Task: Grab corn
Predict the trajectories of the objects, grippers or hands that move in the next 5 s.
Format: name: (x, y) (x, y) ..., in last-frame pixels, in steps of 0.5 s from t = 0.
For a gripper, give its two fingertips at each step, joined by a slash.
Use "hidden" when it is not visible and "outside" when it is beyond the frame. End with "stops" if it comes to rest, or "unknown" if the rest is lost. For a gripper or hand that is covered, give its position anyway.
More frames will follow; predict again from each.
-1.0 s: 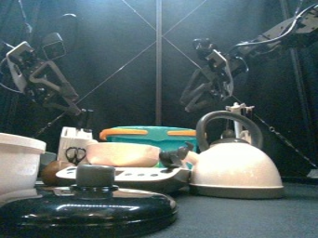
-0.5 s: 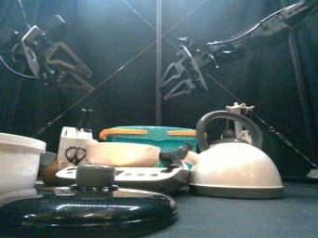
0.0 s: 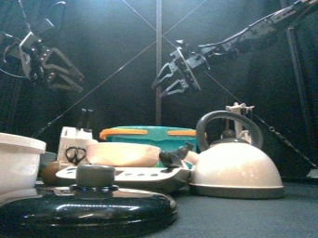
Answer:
left gripper: (82, 78)/(82, 90) (80, 80)/(80, 93) (80, 85)/(79, 97) (78, 89)/(77, 100) (77, 91)/(76, 102) (76, 94)/(75, 105) (75, 96)/(73, 106) (74, 97)/(72, 108) (74, 99)/(72, 109) stops
right gripper: (153, 87)/(160, 96) (156, 85)/(163, 94) (153, 68)/(161, 78) (154, 47)/(161, 58) (155, 65)/(161, 74) (157, 83)/(162, 90) (157, 109)/(162, 115) (155, 134)/(160, 138) (153, 147)/(158, 151) (152, 154)/(158, 158) (150, 155)/(156, 158)

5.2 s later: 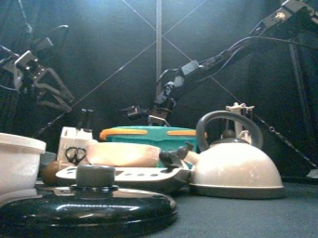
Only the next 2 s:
right gripper: (150, 153)/(156, 157) (149, 157)/(155, 160) (149, 163)/(154, 166) (150, 158)/(153, 160) (150, 149)/(153, 151)

